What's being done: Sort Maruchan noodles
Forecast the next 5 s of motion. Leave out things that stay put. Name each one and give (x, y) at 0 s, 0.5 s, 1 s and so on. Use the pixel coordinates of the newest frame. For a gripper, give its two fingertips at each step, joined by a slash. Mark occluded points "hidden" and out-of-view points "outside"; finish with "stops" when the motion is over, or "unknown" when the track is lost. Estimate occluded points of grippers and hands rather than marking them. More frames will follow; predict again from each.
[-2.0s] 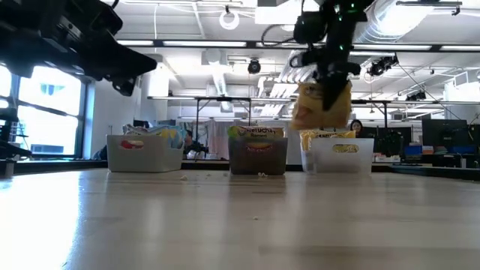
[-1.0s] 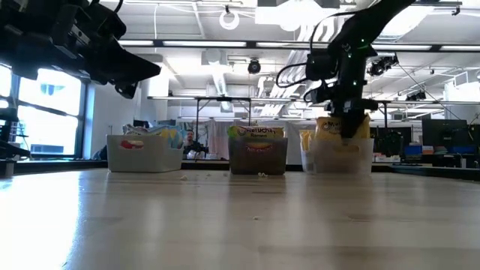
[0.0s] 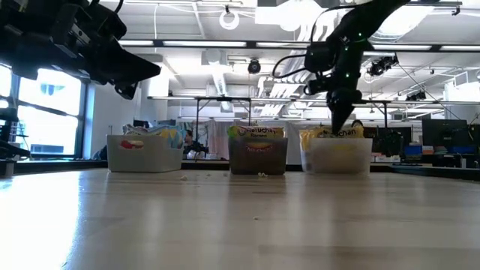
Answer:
blue-edged Maruchan beef ramen packet: hidden hidden hidden hidden hidden (431, 181) (283, 173) (271, 173) (275, 172) (278, 172) (263, 134)
robot's left gripper: (160, 71)/(160, 71) (160, 71)/(160, 71) (168, 65)/(168, 65) (180, 66)/(180, 66) (196, 78)/(196, 78) (198, 82)/(196, 80) (195, 106)/(193, 99) (223, 160)/(228, 142) (234, 177)/(245, 165) (247, 171)/(247, 171) (255, 97)/(255, 97)
robot's right gripper: (334, 134)/(333, 134) (324, 124)/(324, 123) (380, 122)/(379, 123) outside outside outside (296, 155)/(296, 155) (269, 162)/(269, 162) (263, 157)/(263, 157) (280, 135)/(281, 136) (295, 111)/(289, 127)

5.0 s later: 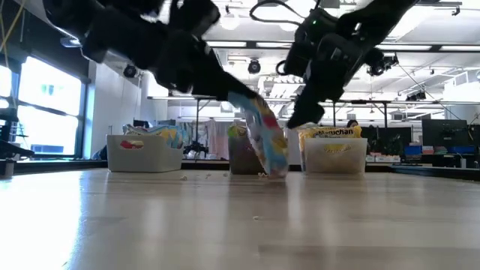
blue-edged Maruchan beef ramen packet: (263, 134) (246, 78) (232, 59) (213, 62) (201, 75) (196, 72) (194, 70) (186, 71) (152, 82) (142, 111) (142, 118)
robot's left gripper: (255, 97)/(255, 97) (234, 30)/(234, 30) (214, 24)/(214, 24) (192, 24)/(192, 22) (174, 27)/(172, 8) (178, 40)/(175, 17) (199, 60)/(194, 44) (192, 61)/(190, 58) (151, 71)/(150, 71) (147, 102)/(146, 102) (143, 117)/(142, 117)
robot's right gripper: (295, 111)/(289, 127) (270, 72)/(254, 96) (253, 30)/(234, 58) (231, 44)/(226, 56) (210, 70)/(208, 78) (202, 62)/(201, 68) (201, 61)/(200, 66) (202, 60)/(200, 67) (229, 65)/(227, 70) (239, 73)/(239, 74) (240, 72)/(240, 72)

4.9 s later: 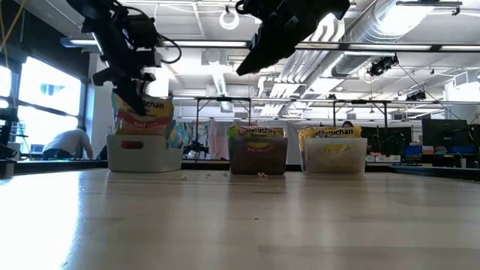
blue-edged Maruchan beef ramen packet: (143, 119) (138, 118) (130, 128) (136, 135) (135, 136) (133, 137) (132, 140) stops
robot's left gripper: (143, 115)/(143, 115) (140, 112)/(139, 113) (131, 120)/(130, 120) (139, 132)/(135, 132) (139, 112)/(137, 113) (130, 124)/(130, 124) (127, 135)/(127, 135) (132, 119)/(132, 119) (137, 123)/(137, 123) (141, 134)/(141, 134) (117, 124)/(117, 124)

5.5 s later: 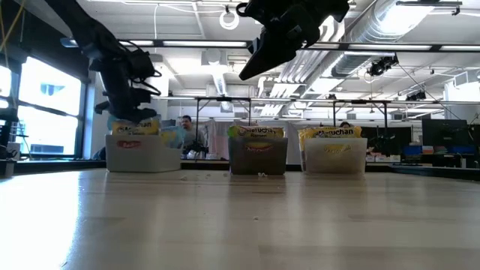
robot's left gripper: (131, 142)/(131, 142) (136, 123)/(136, 123) (125, 108)/(125, 108) (138, 149)/(138, 149) (159, 146)/(159, 146) (171, 135)/(171, 135) (187, 92)/(187, 92) (166, 79)/(166, 79) (143, 78)/(143, 78) (135, 63)/(135, 63) (130, 69)/(130, 69)
robot's right gripper: (243, 78)/(243, 78) (245, 80)/(245, 80) (247, 85)/(247, 85) (252, 89)/(252, 89) (252, 89)/(252, 89) (253, 89)/(253, 89) (281, 94)/(281, 94) (342, 75)/(342, 75) (368, 77)/(368, 77) (366, 86)/(366, 86) (365, 107)/(365, 107)

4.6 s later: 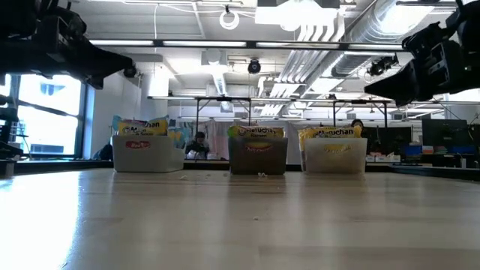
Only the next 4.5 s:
robot's left gripper: (133, 63)/(133, 63) (131, 73)/(131, 73) (132, 79)/(132, 79) stops
robot's right gripper: (365, 91)/(365, 91) (365, 110)/(365, 110) (360, 100)/(360, 100) (364, 78)/(364, 78) stops

